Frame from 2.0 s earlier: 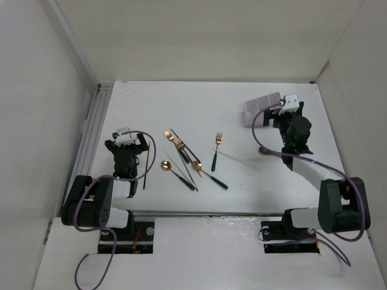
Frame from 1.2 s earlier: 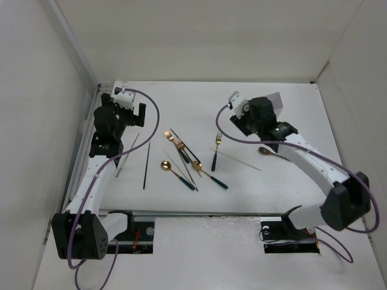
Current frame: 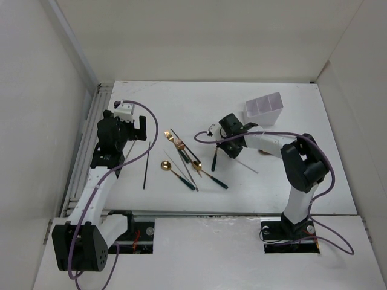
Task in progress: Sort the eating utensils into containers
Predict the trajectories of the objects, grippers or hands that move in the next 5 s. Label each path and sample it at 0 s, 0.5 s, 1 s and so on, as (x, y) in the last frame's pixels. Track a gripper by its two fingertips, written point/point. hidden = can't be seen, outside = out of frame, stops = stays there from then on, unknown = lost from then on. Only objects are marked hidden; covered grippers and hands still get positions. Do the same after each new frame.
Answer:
white chopstick: (236, 159) (238, 143) (277, 76) (276, 89) (270, 98) stops
silver chopstick: (128, 155) (128, 155) (128, 155) (128, 155) (128, 155) (128, 155) (128, 155) (128, 155) (128, 154) (138, 102) (165, 85)
robot's left gripper: (122, 119)/(145, 124) (122, 120)/(145, 124) (126, 124)/(148, 128) (125, 125)/(146, 131) (129, 130)/(142, 134) (125, 133)/(139, 138) (127, 145)/(137, 150) (131, 150)/(133, 151) (132, 146)/(133, 147) (139, 94)/(139, 95) (169, 75)/(169, 76)
robot's right gripper: (231, 156)/(231, 156) (231, 137)/(231, 137) (279, 68)/(279, 68) (276, 78)/(276, 78) (267, 87)/(279, 84) (263, 76)/(278, 70) (256, 87)/(271, 79) (260, 89)/(276, 80) (259, 90)/(276, 81) (210, 102)/(223, 84) (173, 105)/(177, 86)

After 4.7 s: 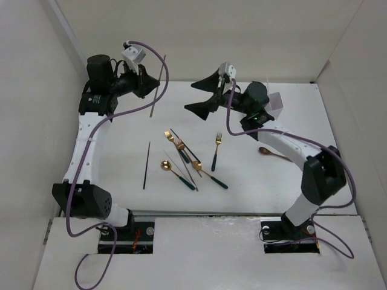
silver chopstick: (158, 86) (173, 84) (177, 85) (197, 78) (255, 72) (275, 79) (274, 89) (271, 97) stops
black chopstick: (147, 166) (147, 166) (147, 166) (147, 166) (147, 166) (147, 166) (147, 166) (147, 166) (146, 165) (143, 149) (156, 118)
robot's left gripper: (159, 82)/(159, 82) (174, 78)/(174, 78) (179, 80)/(180, 81) (173, 77)/(187, 91) (146, 91)/(166, 98) (134, 116)/(155, 122) (141, 130)/(146, 132) (141, 148)/(151, 154) (146, 158)/(151, 161) (146, 152)/(147, 152) (152, 107)/(153, 107)
robot's right gripper: (184, 104)/(191, 85) (171, 98)/(173, 80) (169, 93)/(169, 88) (176, 88)/(176, 88) (263, 68)/(263, 68) (270, 82)/(270, 82) (269, 92)/(275, 90) (272, 83)/(286, 79) (267, 81)/(282, 76) (268, 78)/(285, 72) (229, 96)/(245, 82)

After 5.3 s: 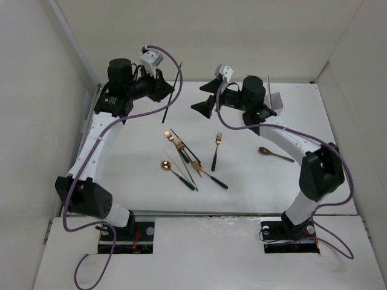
black chopstick: (172, 92) (181, 93) (183, 95) (198, 88) (271, 74) (275, 86) (272, 96) stops
brown wooden spoon: (276, 155) (276, 155) (276, 155) (276, 155) (276, 155) (276, 155) (276, 155) (276, 155) (276, 155) (277, 152) (270, 145)
robot's left gripper: (173, 88)/(174, 88) (182, 88)/(183, 89) (185, 92)/(185, 92) (175, 86)/(192, 98) (137, 109)/(160, 110) (132, 113)/(155, 113) (132, 118)/(155, 118) (132, 128)/(154, 128) (130, 123)/(153, 123) (127, 123)/(150, 123) (126, 124)/(149, 124)
robot's right gripper: (191, 105)/(199, 88) (180, 101)/(183, 85) (179, 96)/(180, 95) (195, 88)/(195, 87) (273, 71)/(273, 71) (276, 81)/(277, 81) (269, 87)/(283, 83) (268, 136)/(279, 123) (274, 158)/(280, 145) (279, 152)/(280, 150) (274, 149)/(274, 149)

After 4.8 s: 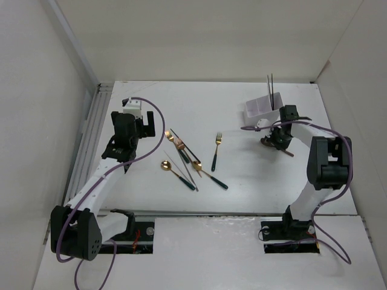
brown wooden spoon: (277, 147) (258, 140) (245, 107) (245, 95) (251, 96) (253, 100) (249, 106) hidden (249, 106) stops
robot's left gripper: (127, 122)/(150, 122) (126, 124)/(149, 124) (126, 124)/(149, 124) (125, 125)/(148, 124) (126, 126)/(149, 125) (126, 125)/(149, 125) (126, 126)/(149, 125) (125, 133)/(147, 131) stops
robot's right gripper: (278, 149)/(278, 149) (259, 141)/(259, 141) (240, 99)/(240, 99) (245, 93)/(245, 93) (253, 94)/(253, 94) (252, 102)/(255, 100) (245, 99)/(255, 93) (227, 110)/(247, 102) (216, 136)/(231, 132) (211, 154)/(220, 151) (210, 157)/(217, 154)

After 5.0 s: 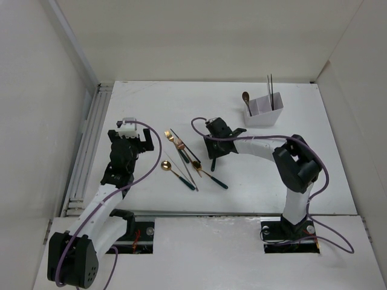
gold fork with dark green handle: (215, 152) (212, 153) (216, 144) (245, 100) (258, 87) (261, 89) (265, 94) (262, 102) stops
robot's right gripper: (209, 157)/(217, 155) (215, 159)/(215, 159) (221, 150)/(221, 150) (250, 105)/(251, 105) (259, 97)/(259, 97) (264, 96)/(264, 96) (264, 101)/(270, 99) (260, 95)/(269, 91) (285, 92)/(296, 91) (282, 105)/(288, 104) (284, 107)/(285, 107)

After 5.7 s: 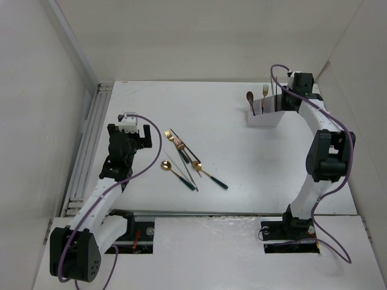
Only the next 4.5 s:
black chopstick: (185, 146) (185, 146) (185, 146) (185, 146) (186, 144) (190, 139) (213, 112) (275, 74) (274, 85) (275, 86)
robot's left gripper: (124, 130)/(147, 131) (124, 131)/(147, 132) (118, 135)/(141, 131) (117, 139)/(140, 135) (117, 140)/(140, 135) (118, 141)/(140, 136) (119, 141)/(141, 137) (117, 141)/(139, 137) (117, 137)/(139, 134) (117, 137)/(139, 134)
robot's right gripper: (283, 107)/(287, 107) (281, 89)/(298, 85) (192, 131)/(195, 127) (187, 148)/(190, 146) (187, 147)/(190, 145) (192, 142)/(192, 142) (215, 113)/(215, 113) (280, 76)/(280, 76) (274, 87)/(274, 87) (276, 91)/(276, 91)

